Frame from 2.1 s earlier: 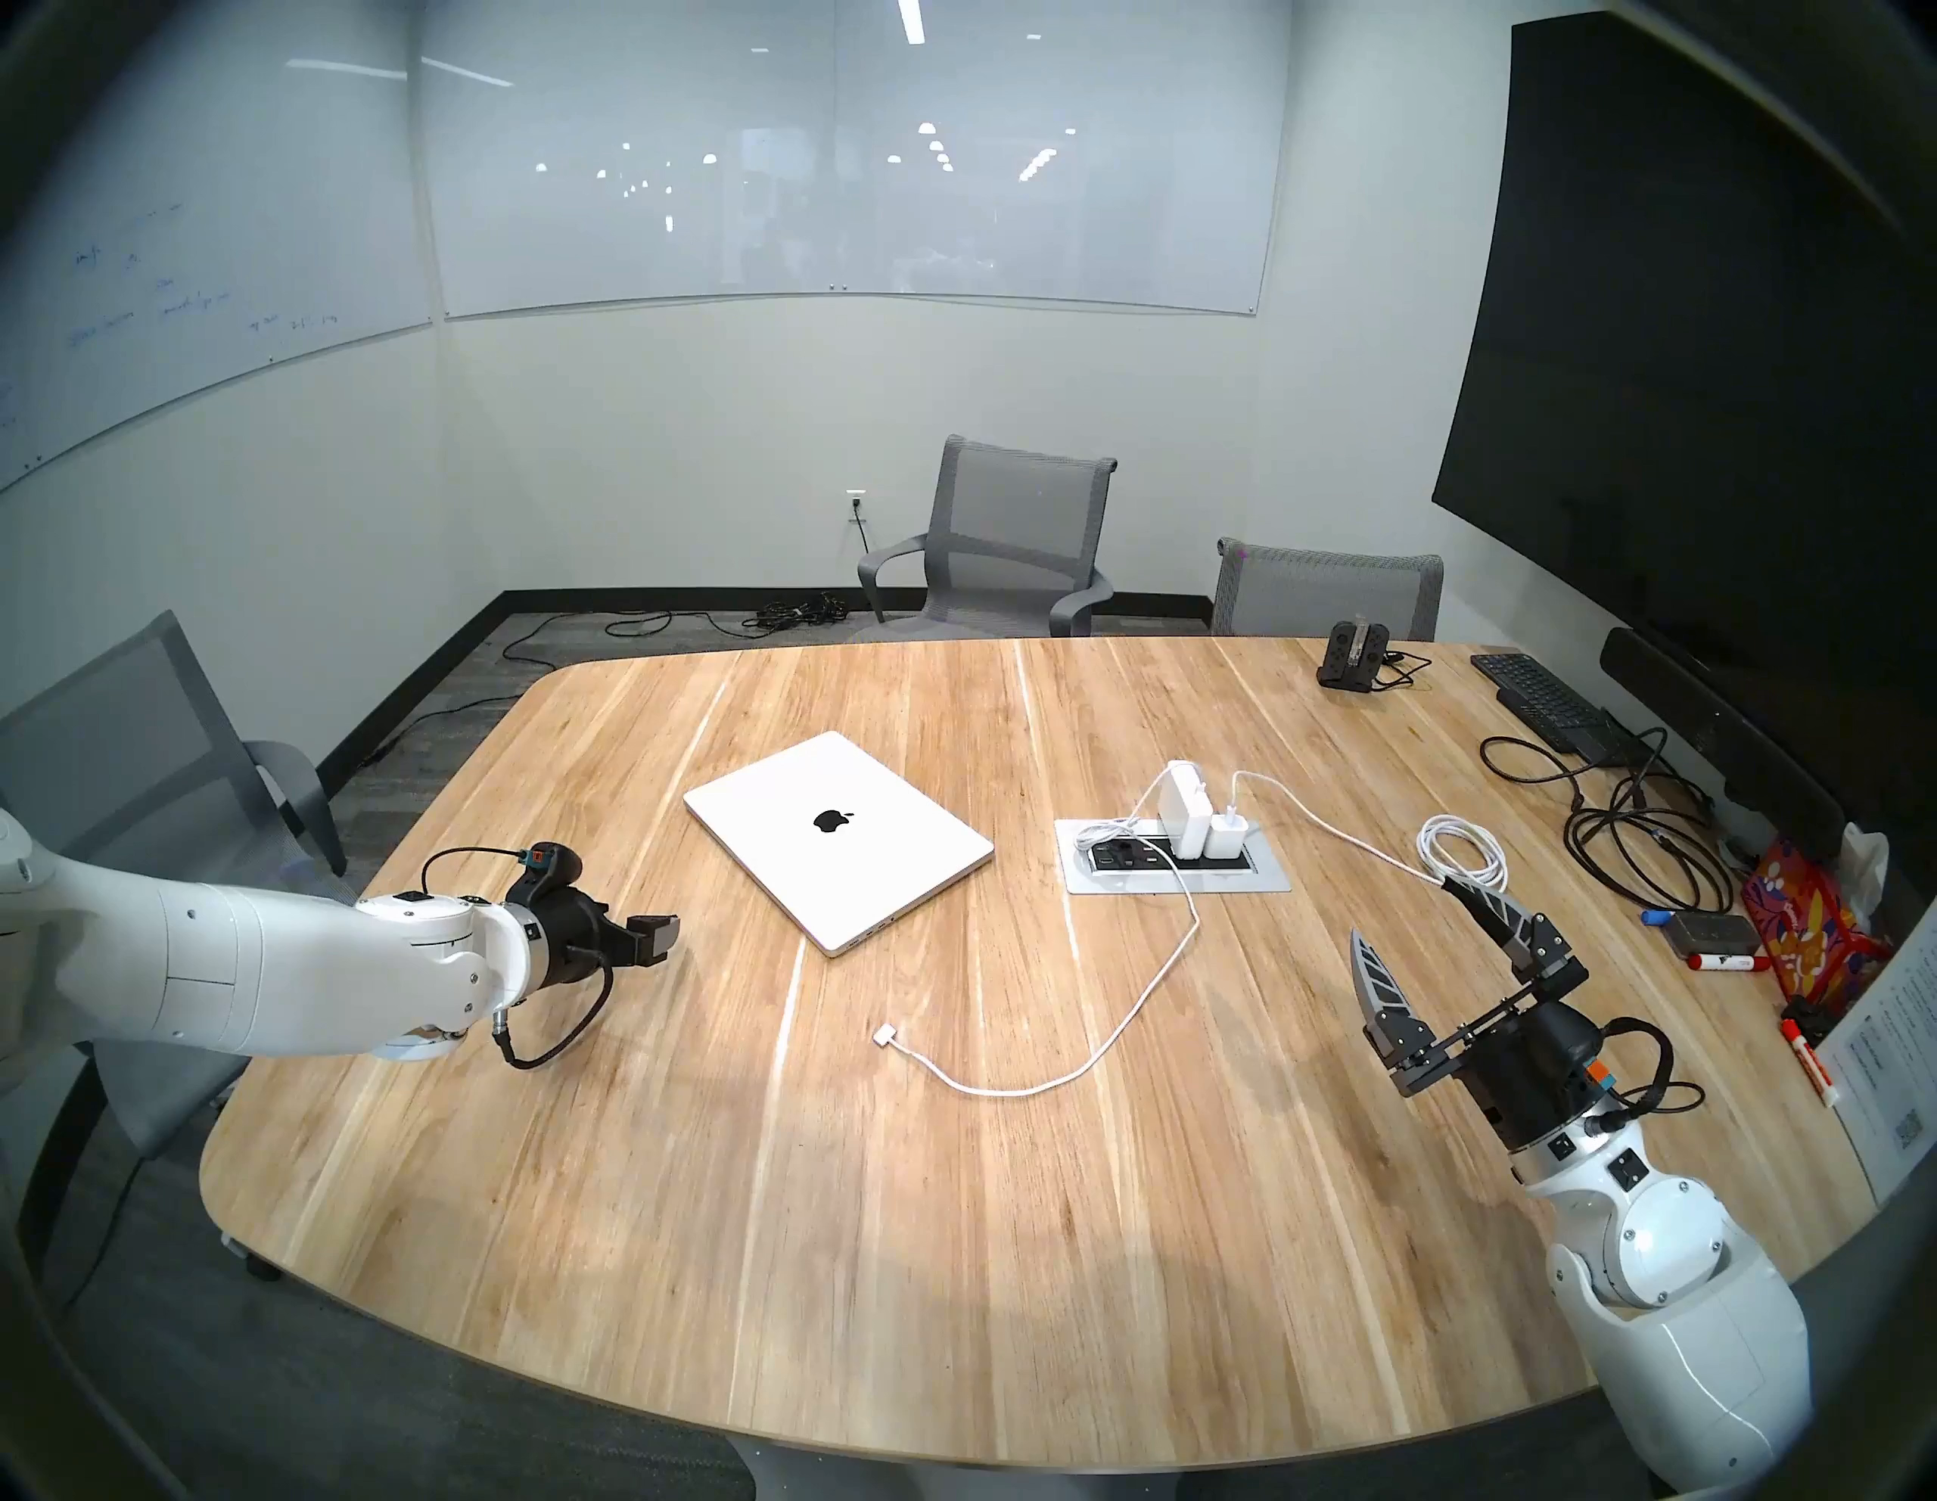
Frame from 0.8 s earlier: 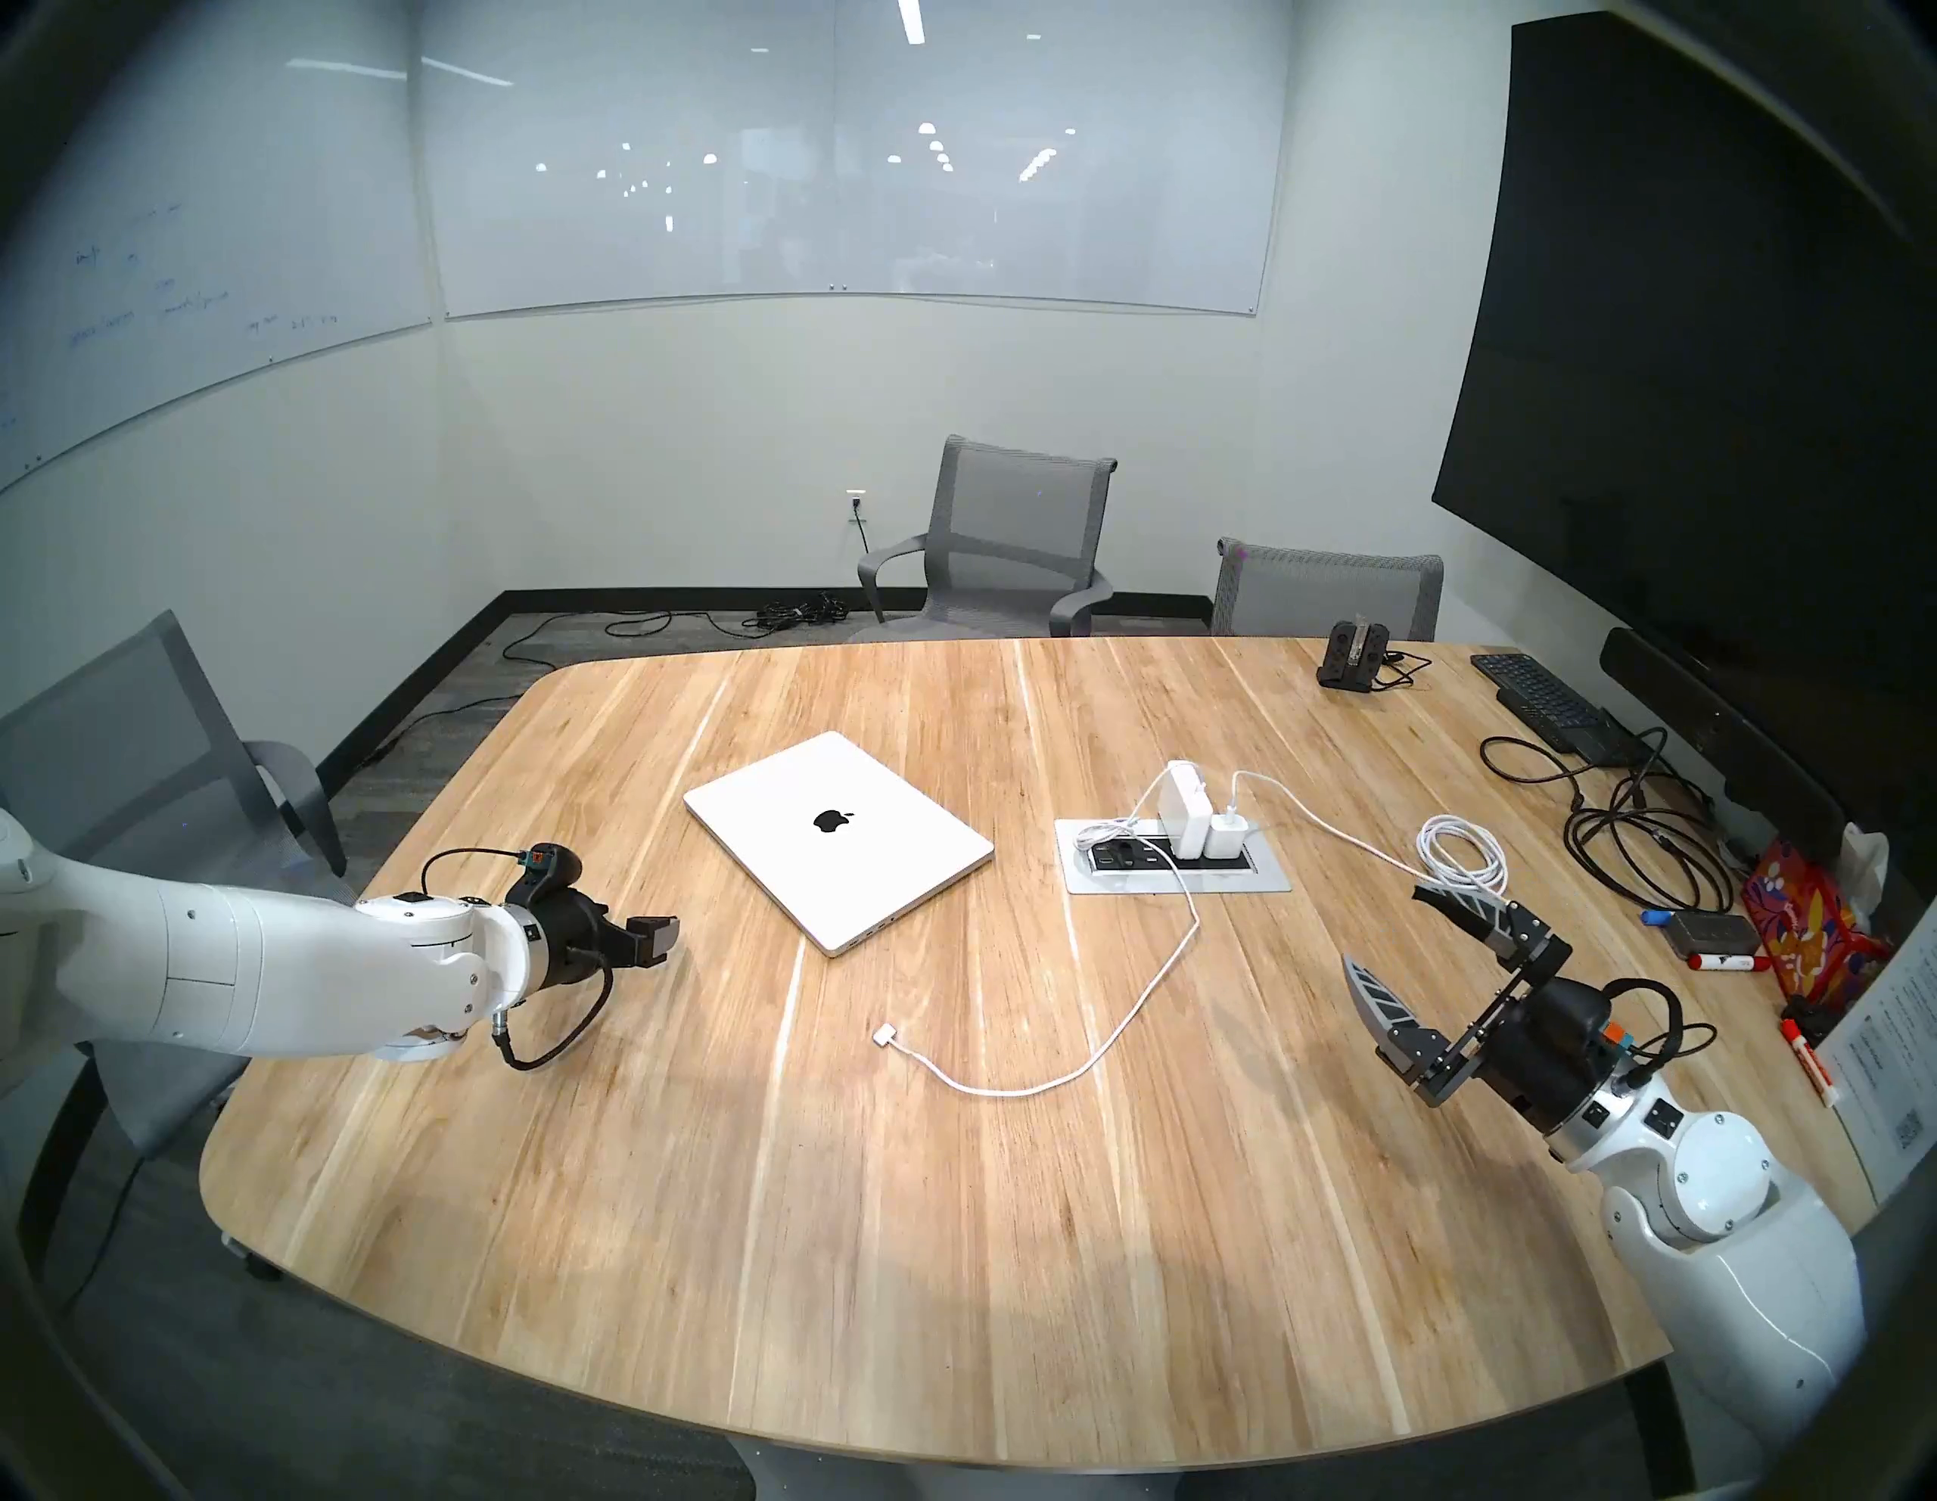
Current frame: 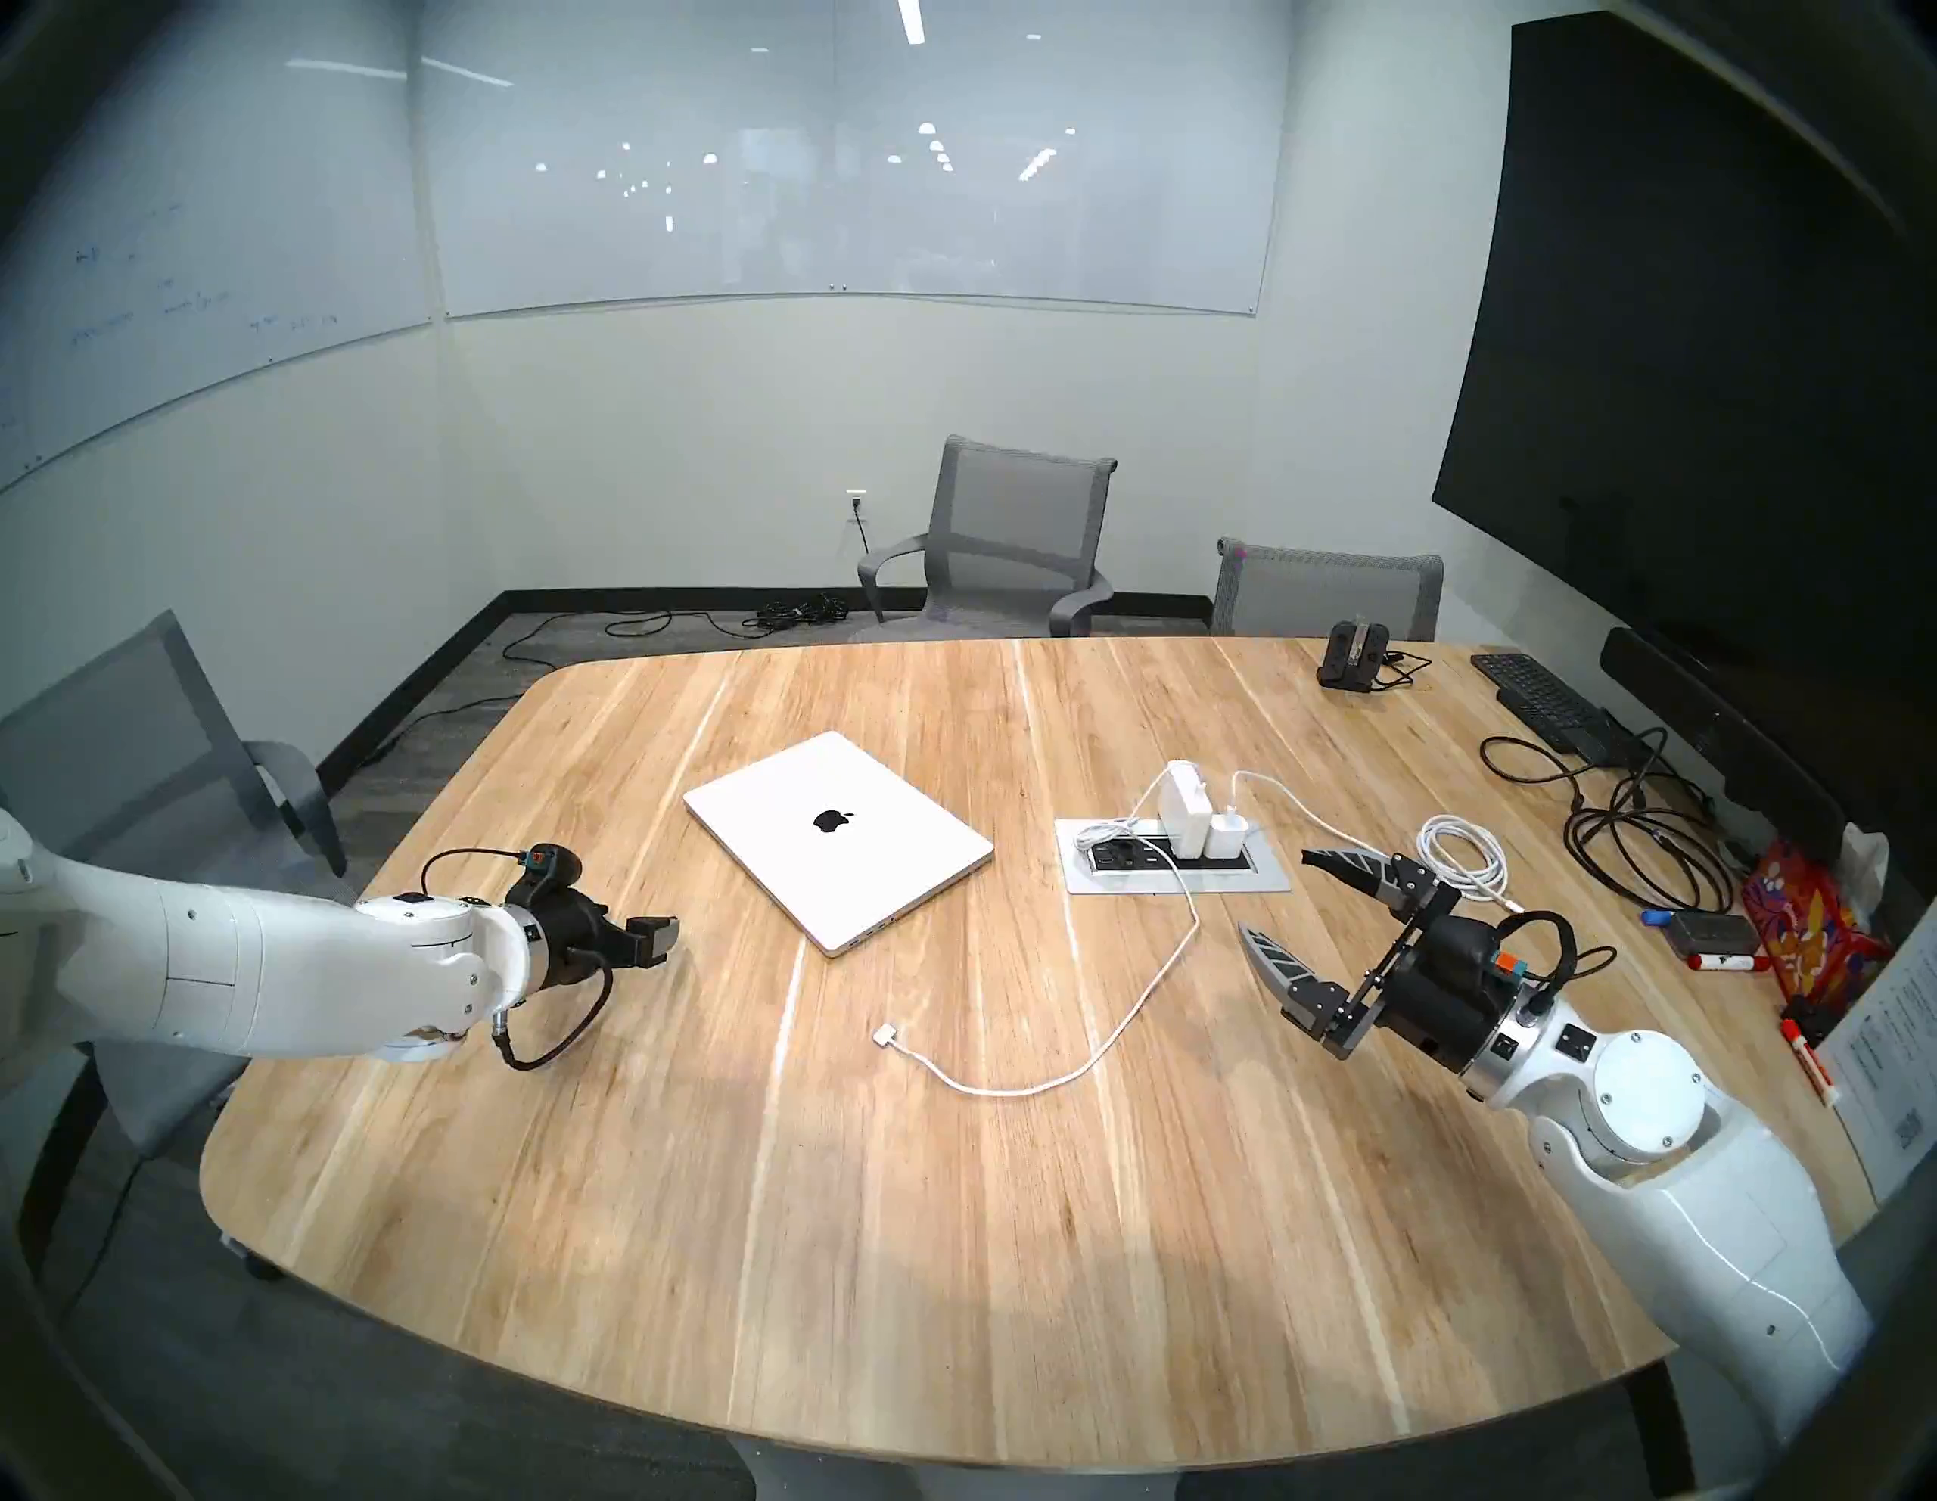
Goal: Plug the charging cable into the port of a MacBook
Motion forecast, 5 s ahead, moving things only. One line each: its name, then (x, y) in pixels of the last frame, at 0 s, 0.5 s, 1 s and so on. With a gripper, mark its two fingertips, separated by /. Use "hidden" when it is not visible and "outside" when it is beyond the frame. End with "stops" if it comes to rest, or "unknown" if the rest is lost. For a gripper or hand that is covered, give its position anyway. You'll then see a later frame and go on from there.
robot's right gripper: (1296, 852)/(1235, 923) (1233, 830)/(1172, 899) (1143, 811)/(1088, 889) (1138, 785)/(1083, 876) (1166, 801)/(1120, 882) (1120, 798)/(1082, 889) (1090, 835)/(1053, 924) (1066, 841)/(1027, 932) (1020, 889)/(981, 984) (1002, 919)/(963, 1014) (1010, 957)/(970, 1045)

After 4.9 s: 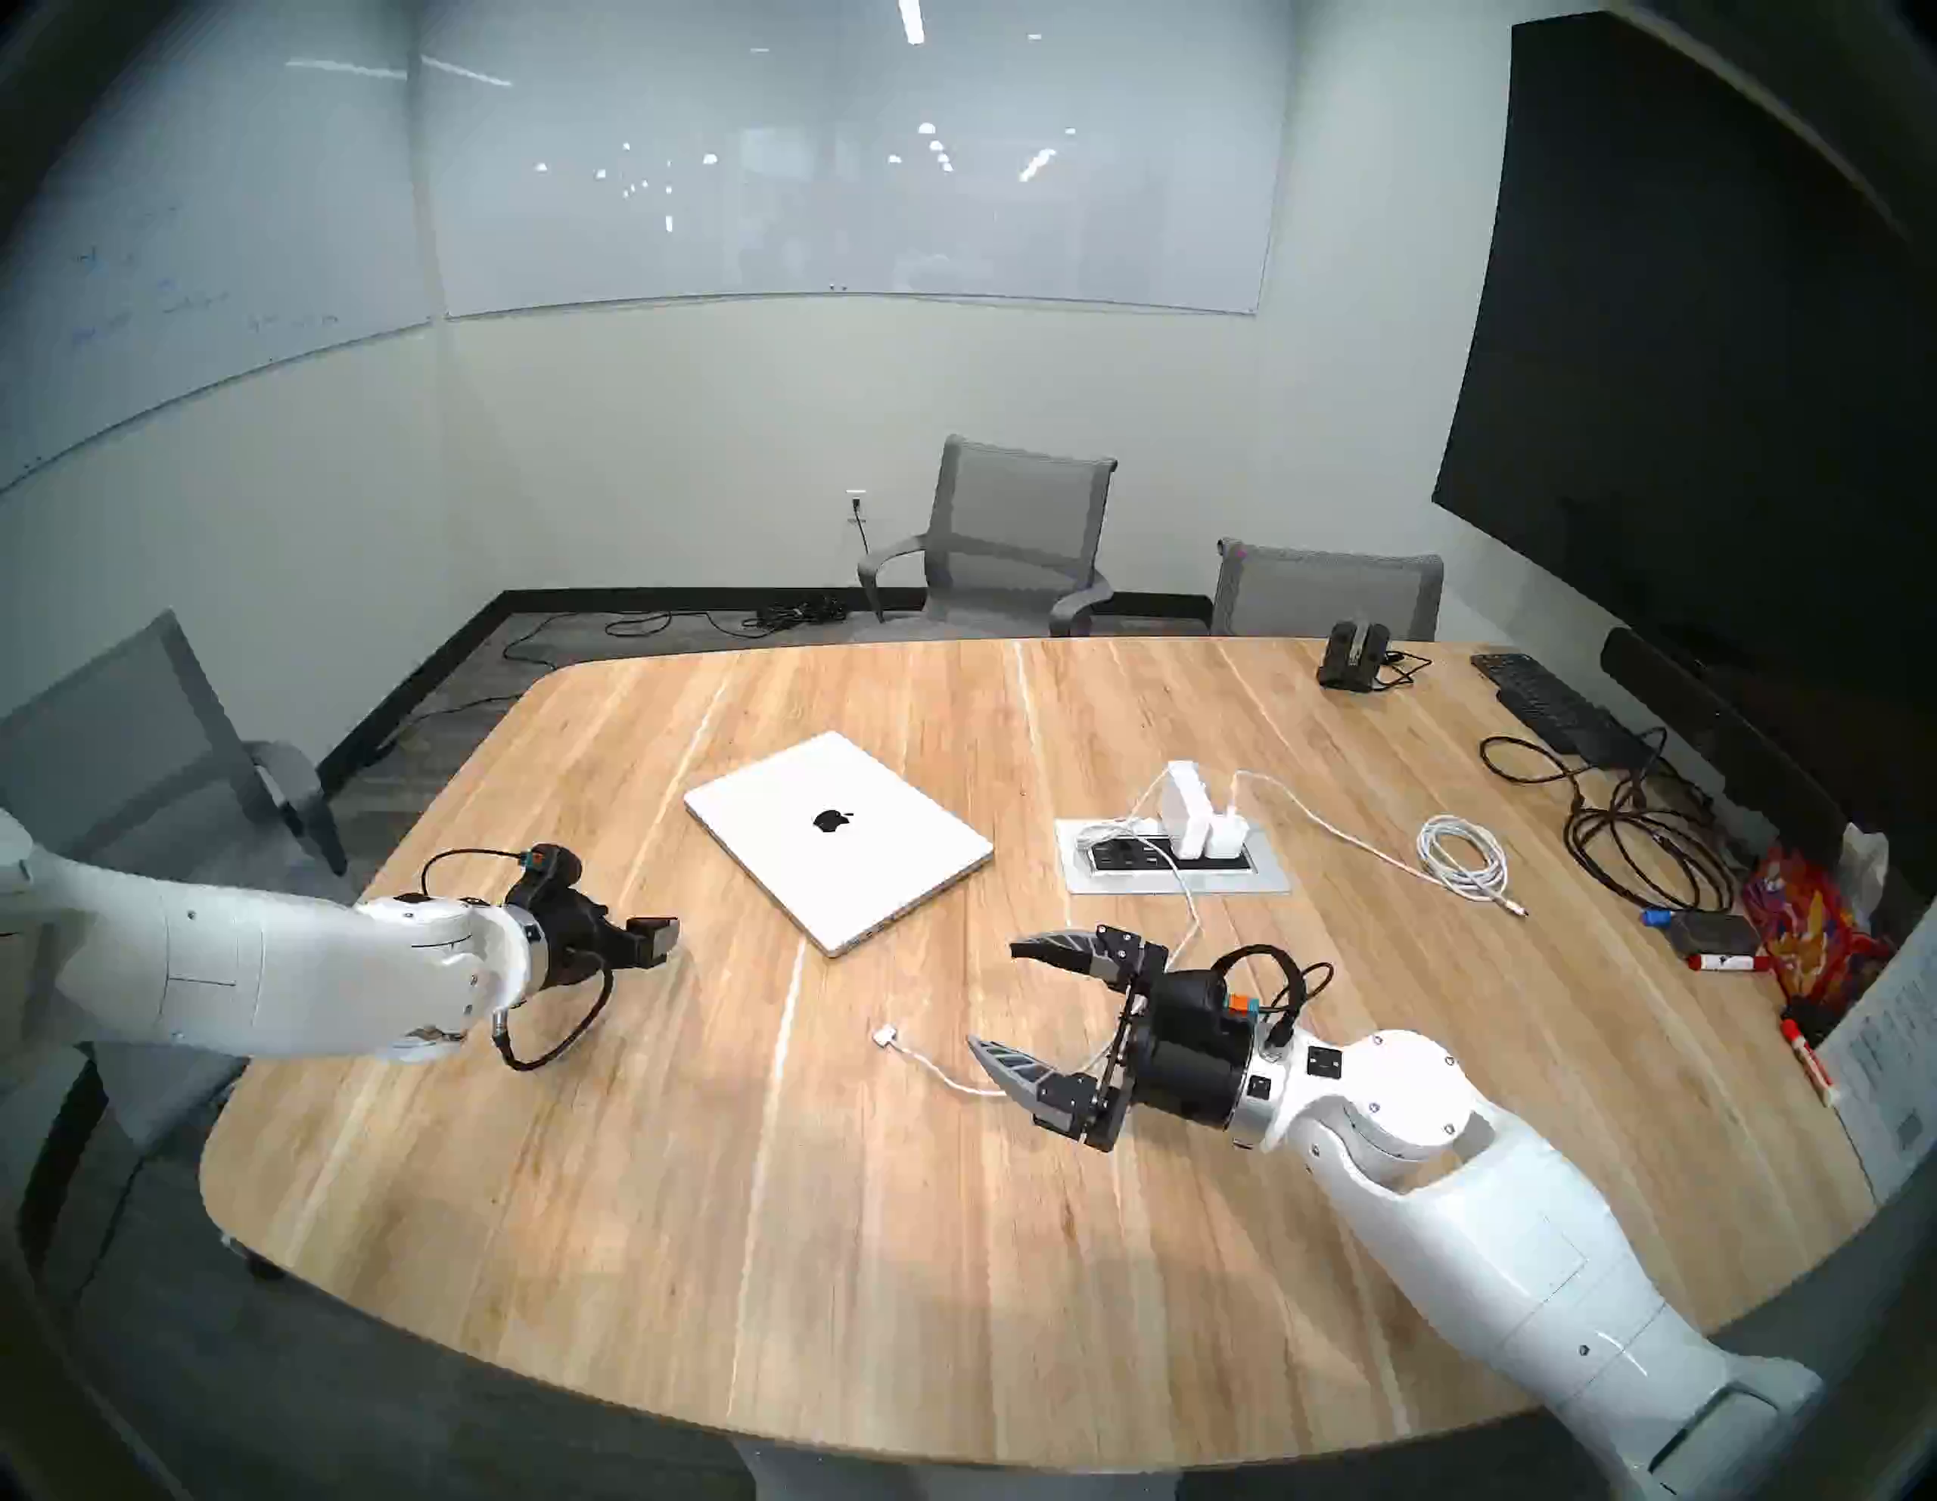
robot's right gripper: (1009, 949)/(970, 1039) (986, 977)/(951, 1068) (967, 992)/(935, 1084) (963, 995)/(934, 1088) (949, 993)/(926, 1084) (939, 975)/(921, 1065) (947, 960)/(929, 1051) (937, 946)/(922, 1038) (896, 944)/(876, 1044) (908, 982)/(885, 1078) (929, 981)/(914, 1078)

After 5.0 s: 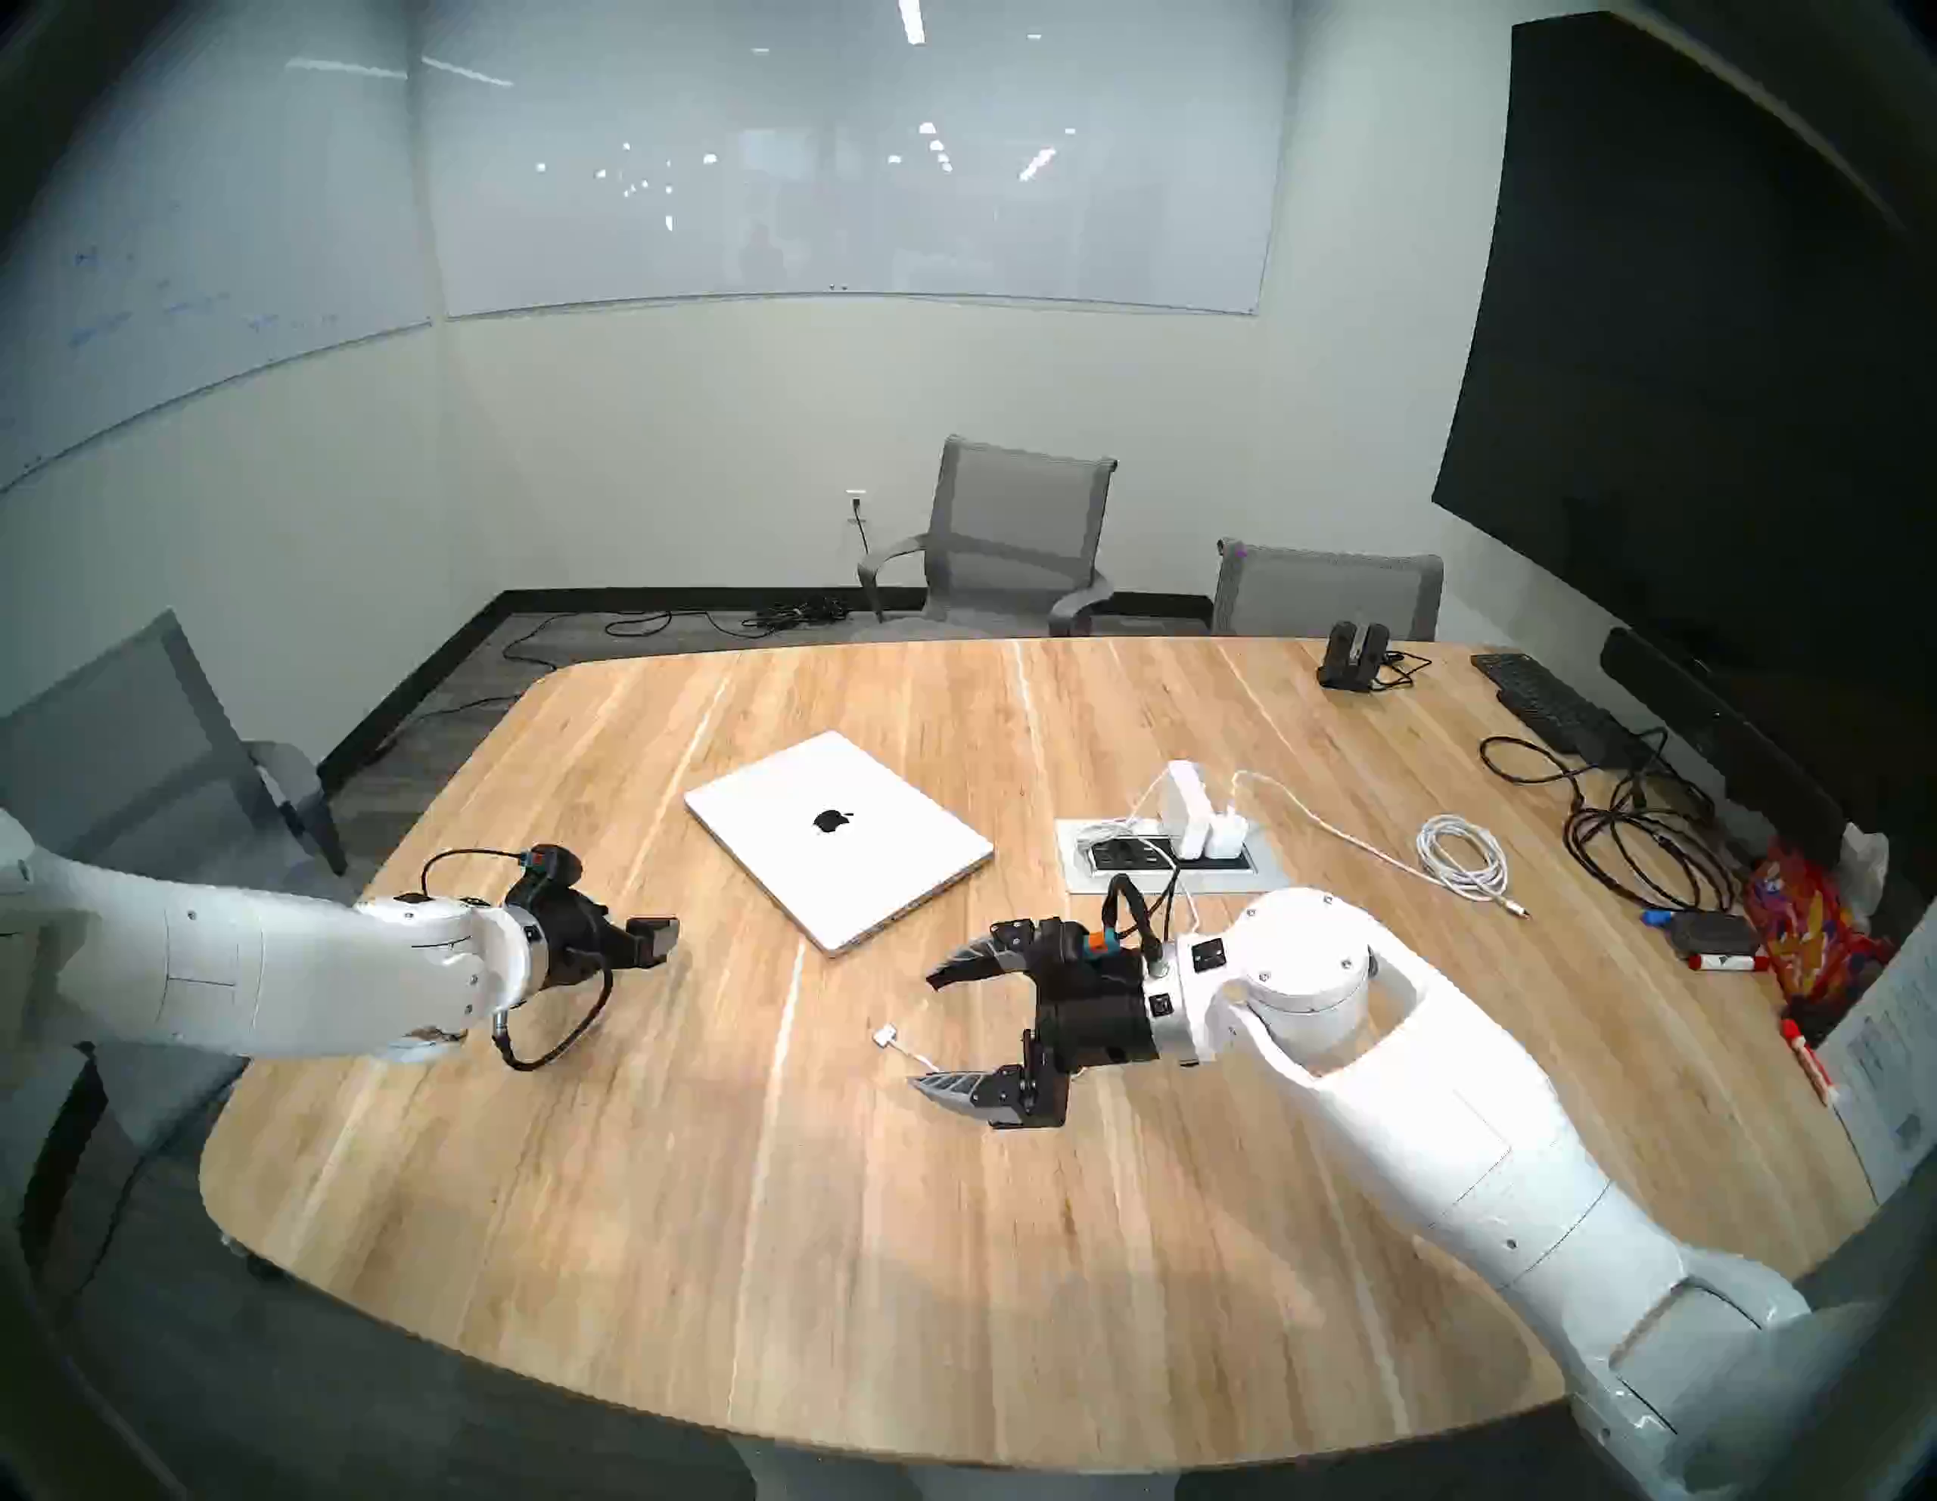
robot's right gripper: (929, 981)/(914, 1078) (940, 990)/(929, 1082) (935, 1002)/(924, 1088) (915, 990)/(904, 1076) (912, 998)/(904, 1081) (913, 997)/(905, 1079) (909, 977)/(899, 1060) (913, 985)/(896, 1069) (901, 1002)/(875, 1085) (896, 1008)/(867, 1090) (889, 1005)/(856, 1084)

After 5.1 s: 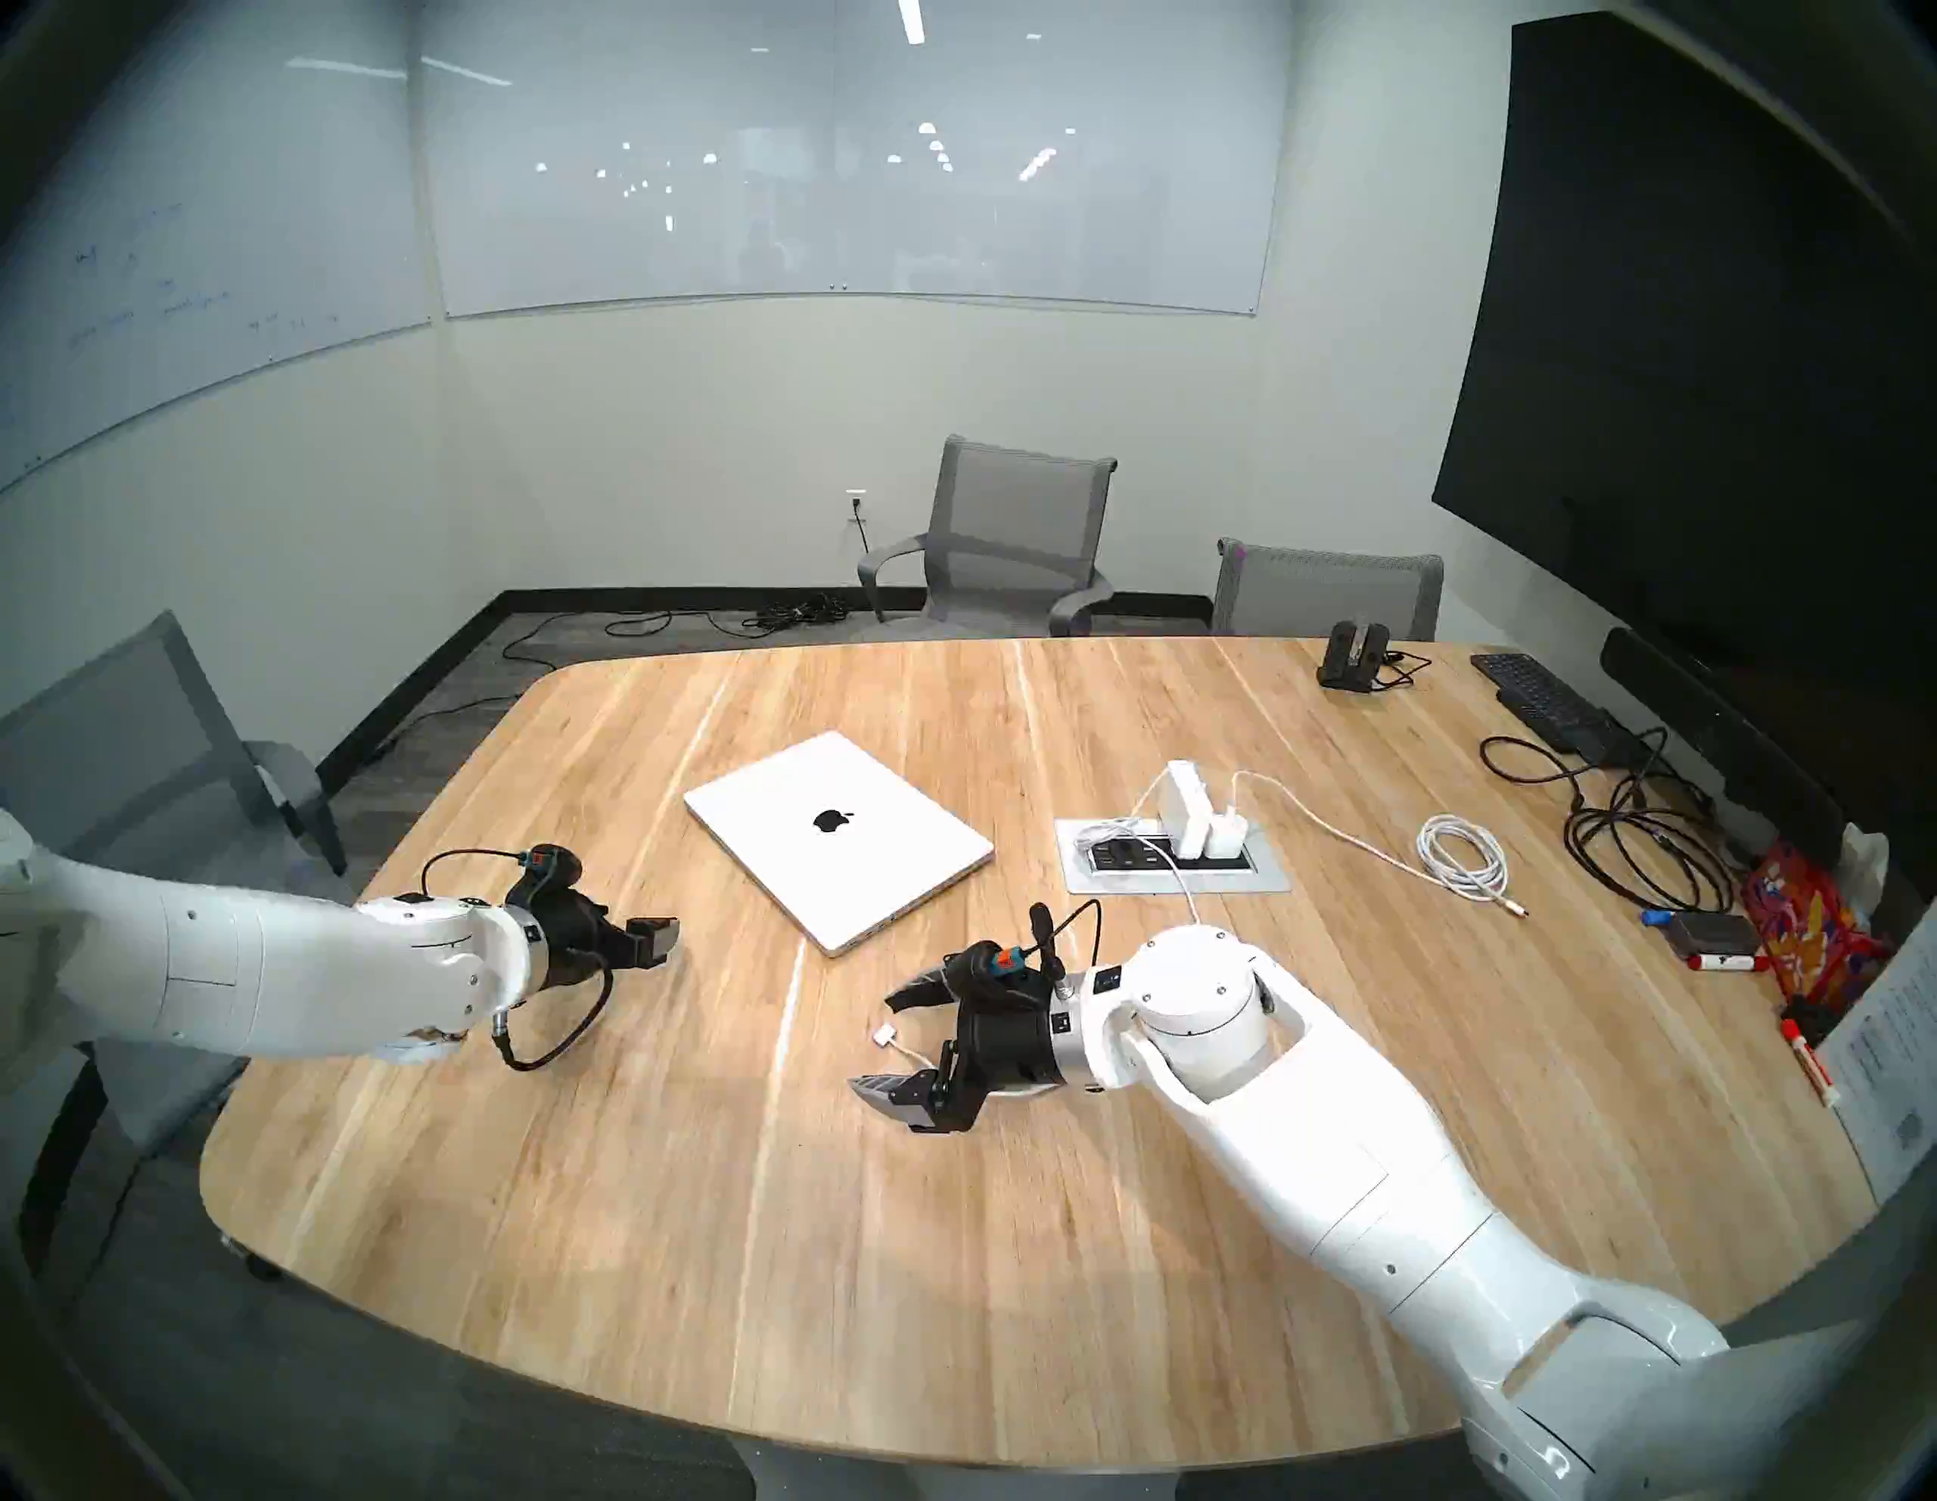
robot's right gripper: (886, 1004)/(852, 1082) (887, 994)/(850, 1071) (894, 1021)/(855, 1101) (905, 1040)/(865, 1122) (906, 1055)/(868, 1133) (898, 1047)/(860, 1124) (878, 1075)/(877, 1078) (896, 1050)/(895, 1052) (908, 1045)/(907, 1048) (911, 1027)/(909, 1030) (913, 1009)/(911, 1012)

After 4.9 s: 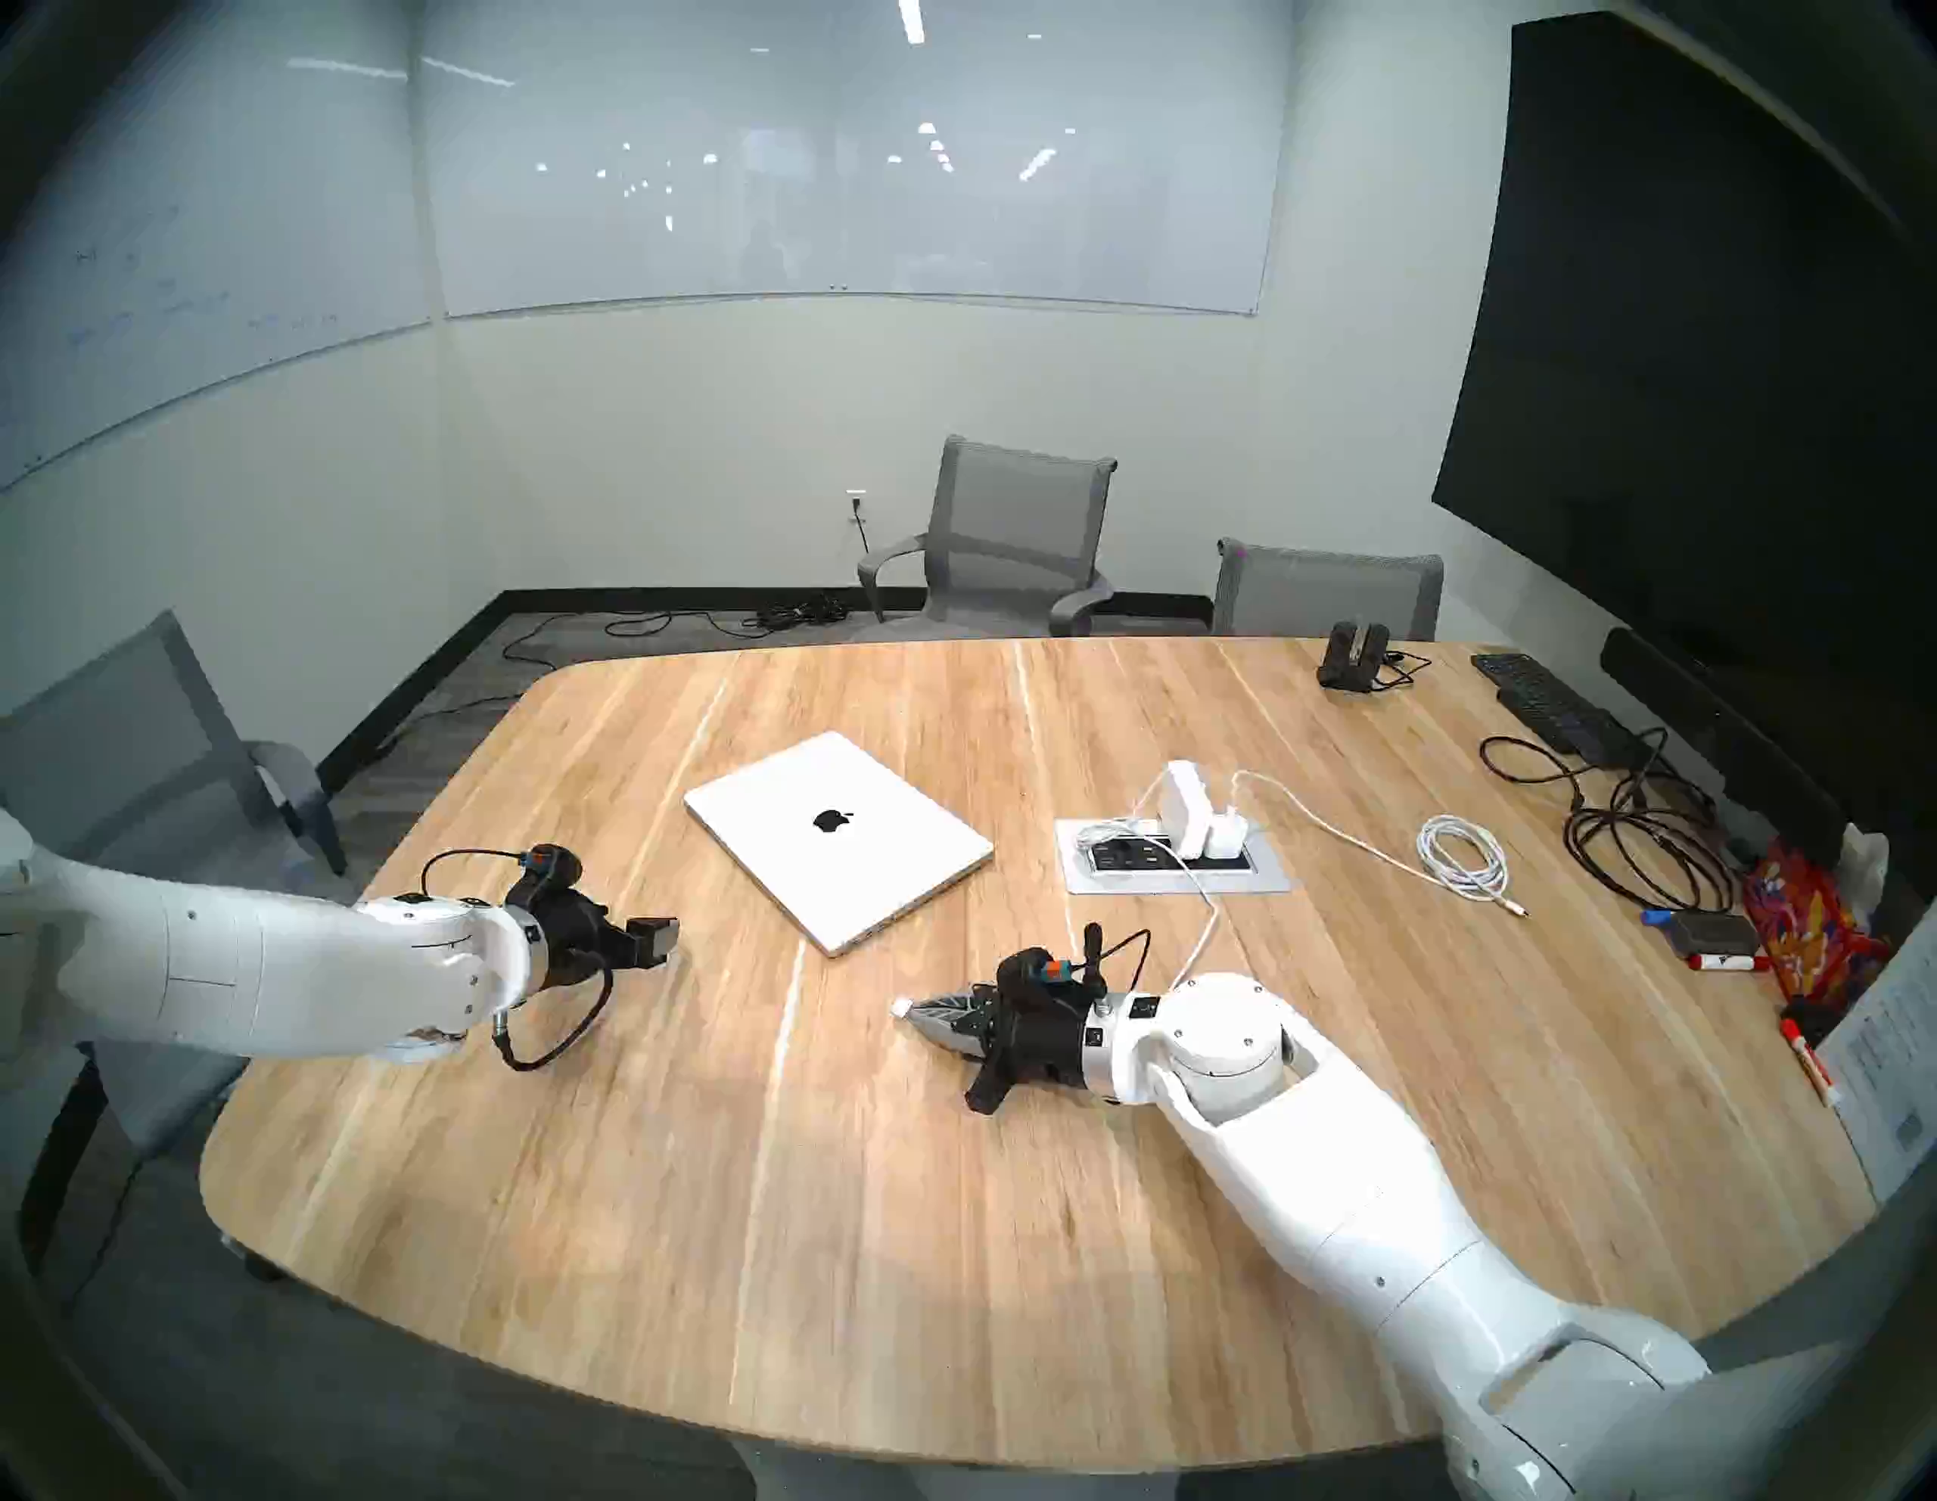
robot's right gripper: (913, 1010)/(911, 1013) (913, 1012)/(912, 1015) (920, 1011)/(918, 1014) (892, 1002)/(890, 1004) (875, 991)/(873, 993) (882, 972)/(880, 975) (878, 982)/(877, 984) (872, 987)/(871, 989) (880, 981)/(878, 983) (879, 973)/(877, 975) (869, 963)/(867, 965)

